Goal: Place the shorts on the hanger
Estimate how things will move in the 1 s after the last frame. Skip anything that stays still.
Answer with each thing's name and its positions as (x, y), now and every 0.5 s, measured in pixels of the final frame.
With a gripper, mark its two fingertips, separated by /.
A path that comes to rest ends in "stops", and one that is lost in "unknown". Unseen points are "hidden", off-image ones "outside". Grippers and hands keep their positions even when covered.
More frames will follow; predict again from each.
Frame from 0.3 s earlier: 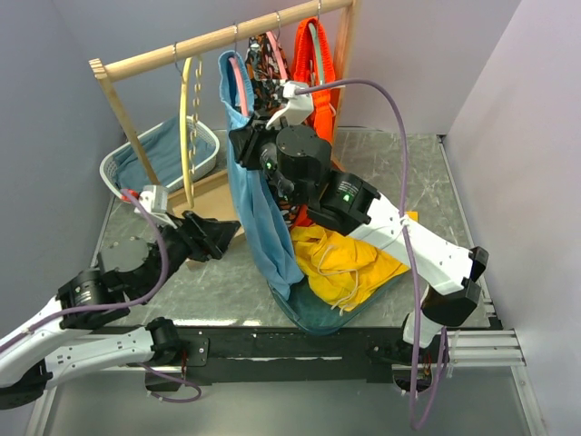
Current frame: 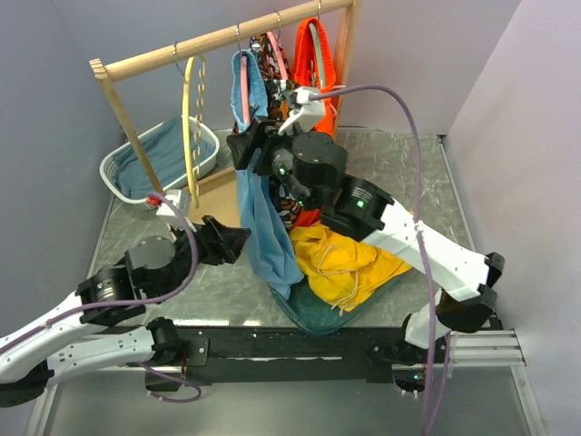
robot's left gripper: (229, 227)/(251, 228) (243, 245)/(271, 248) (236, 262)/(264, 263)
robot's right gripper: (229, 136)/(258, 136) (280, 186)/(310, 183) (318, 246)/(342, 243)

